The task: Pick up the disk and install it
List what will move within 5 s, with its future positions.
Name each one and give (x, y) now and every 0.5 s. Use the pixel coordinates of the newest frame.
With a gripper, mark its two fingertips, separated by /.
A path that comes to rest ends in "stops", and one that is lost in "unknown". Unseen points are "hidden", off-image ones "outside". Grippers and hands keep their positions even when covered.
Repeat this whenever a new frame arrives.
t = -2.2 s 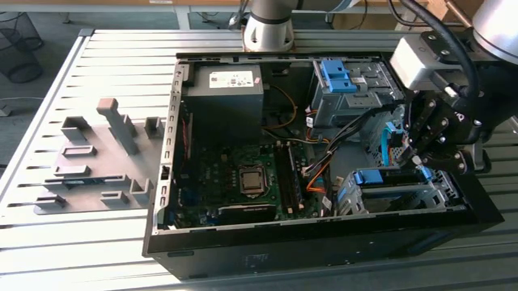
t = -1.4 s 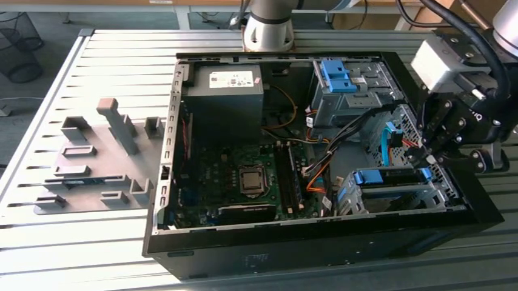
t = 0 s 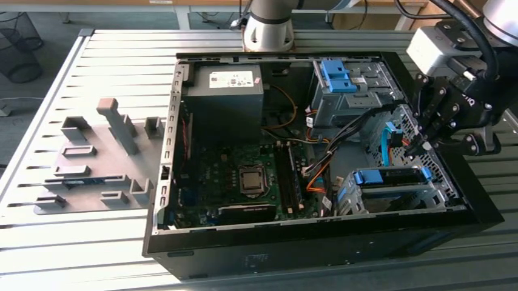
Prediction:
gripper: (415, 152)/(415, 152) (411, 146)/(414, 151) (408, 142)/(412, 150) (406, 142)/(413, 154) (405, 143)/(412, 155) (405, 144)/(412, 156) (405, 145)/(412, 157) (405, 147)/(411, 157) (407, 150)/(409, 153) (404, 148)/(407, 152) (401, 149)/(403, 153)

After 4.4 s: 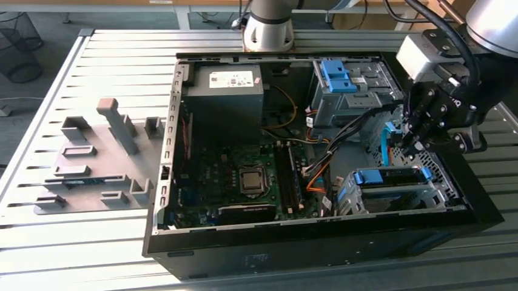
gripper: (406, 148)/(408, 152) (401, 149)/(403, 152) (402, 151)/(404, 155) (404, 159)/(406, 162) (403, 162)/(405, 165) (401, 163)/(403, 166) stops

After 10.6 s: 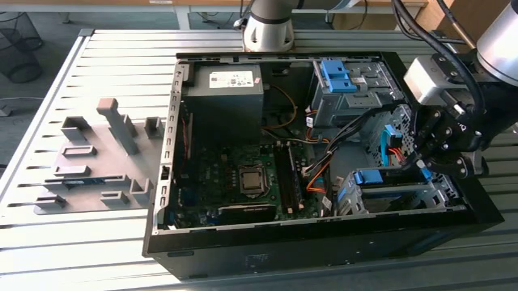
gripper: (410, 168)/(410, 168) (411, 167)/(411, 167) (413, 164)/(413, 165) (414, 164)/(414, 164) (414, 164)/(414, 164) (414, 164)/(414, 164) (407, 164)/(407, 165) (406, 162)/(406, 162) (412, 154)/(412, 154) (408, 151)/(408, 152) (408, 146)/(408, 147)

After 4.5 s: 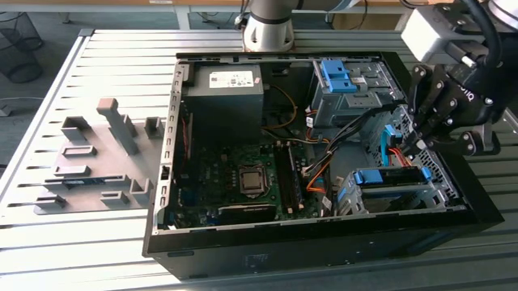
gripper: (408, 151)/(408, 152) (408, 146)/(408, 147) (405, 143)/(405, 143) (400, 137)/(400, 137) (399, 135)/(399, 136) (398, 133)/(400, 138) (398, 133)/(401, 138) (394, 131)/(399, 140) (392, 130)/(397, 139) (393, 133)/(397, 142) (394, 137)/(399, 146)

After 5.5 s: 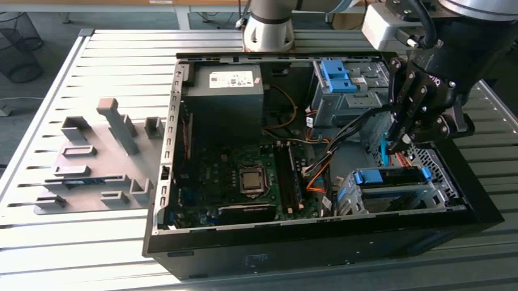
gripper: (393, 141)/(398, 149) (396, 146)/(398, 149) (399, 147)/(401, 150) (399, 148)/(401, 151) (399, 149)/(401, 153) (401, 154)/(403, 158) (400, 158)/(402, 161) (398, 160)/(400, 164) stops

